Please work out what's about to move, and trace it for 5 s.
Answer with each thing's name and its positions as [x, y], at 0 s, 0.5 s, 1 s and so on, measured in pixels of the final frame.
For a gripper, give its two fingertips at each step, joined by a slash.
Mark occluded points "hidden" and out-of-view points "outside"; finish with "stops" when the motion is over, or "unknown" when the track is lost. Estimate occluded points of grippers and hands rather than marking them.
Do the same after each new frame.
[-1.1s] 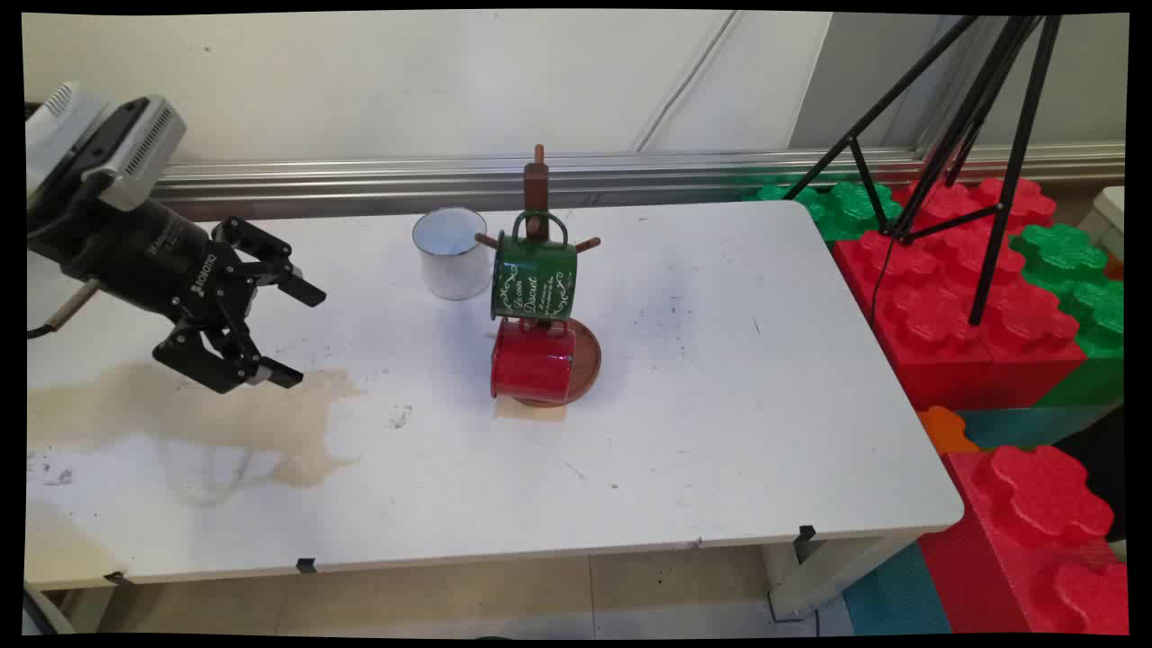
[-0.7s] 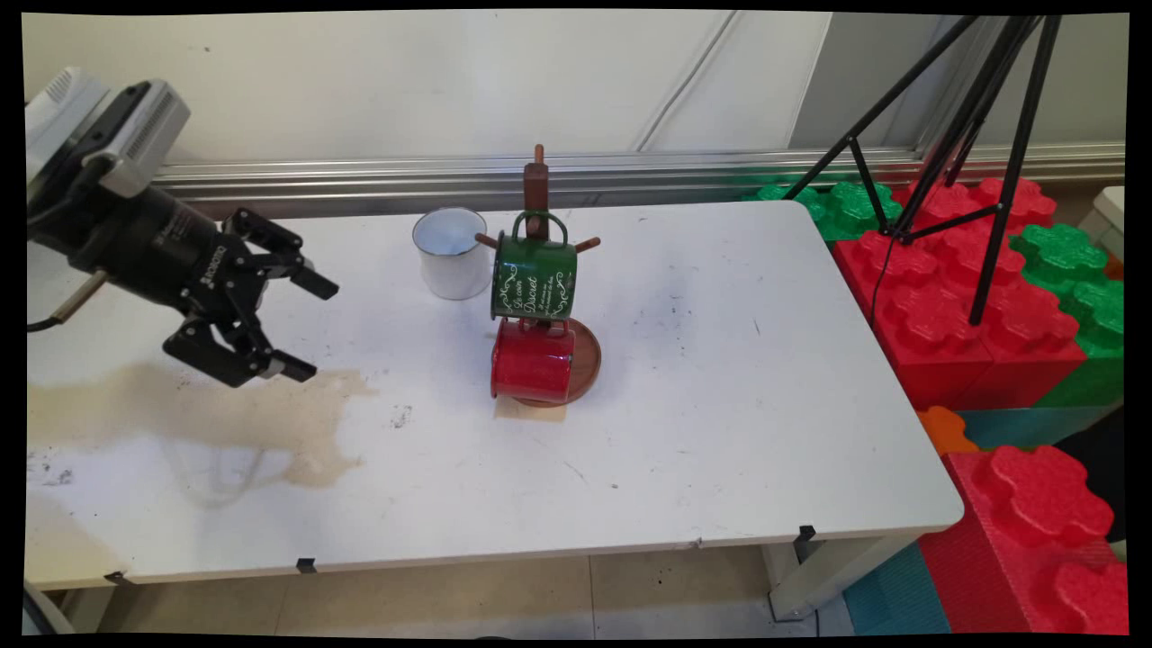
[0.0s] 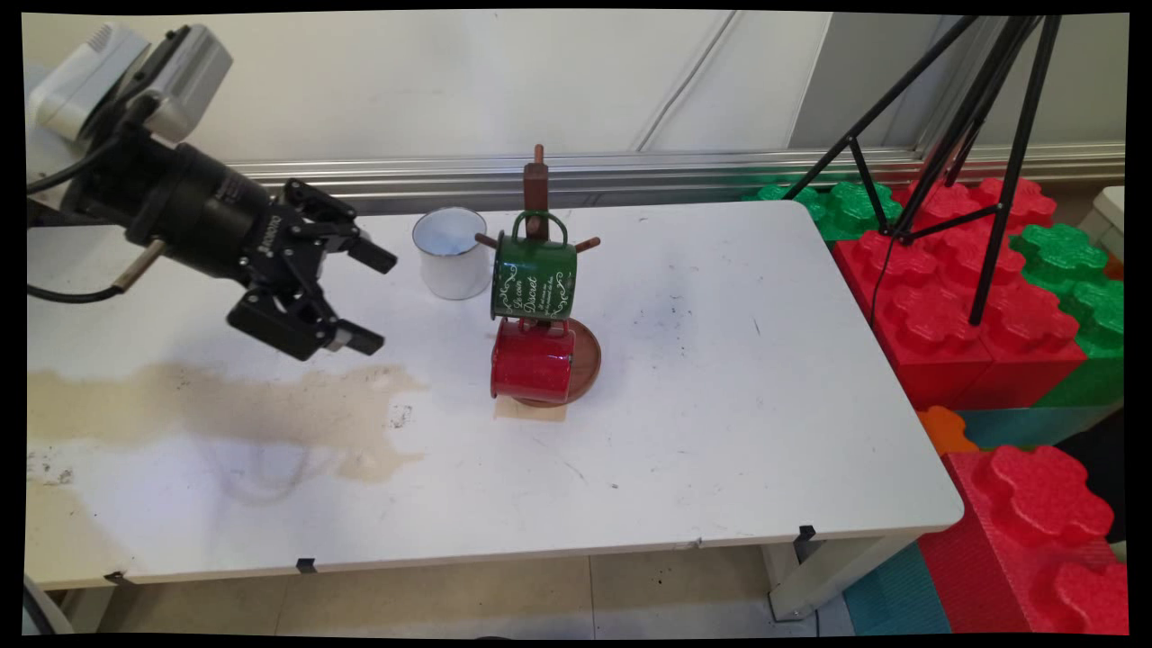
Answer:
black two-finger gripper: [392, 265]/[380, 346] [423, 267]/[423, 343] [448, 276]/[461, 344] [477, 278]/[494, 341] [511, 277]/[531, 335] [530, 284]/[553, 336] [545, 293]/[562, 320] [546, 298]/[552, 307] [542, 297]/[547, 306] [543, 304]/[549, 313] [541, 307]/[546, 316]

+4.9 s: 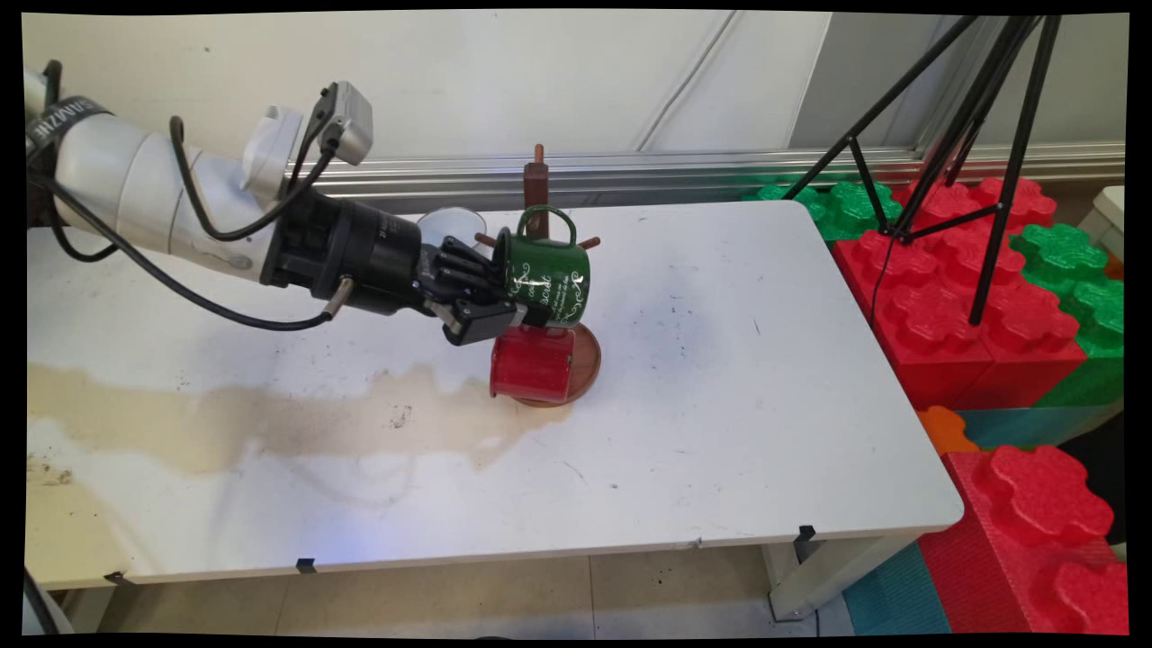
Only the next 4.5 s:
green enamel mug: [544, 277] [537, 283] [514, 323] [439, 354] [384, 351] [342, 348] [336, 356] [344, 377] [349, 387] [353, 398]
black two-finger gripper: [542, 306]/[547, 315] [533, 316]/[537, 327] [504, 359]/[504, 372] [425, 392]/[421, 405] [370, 386]/[365, 398] [329, 382]/[322, 391] [325, 386]/[318, 395] [335, 406]/[328, 415] [340, 415]/[334, 424] [346, 424]/[340, 433]

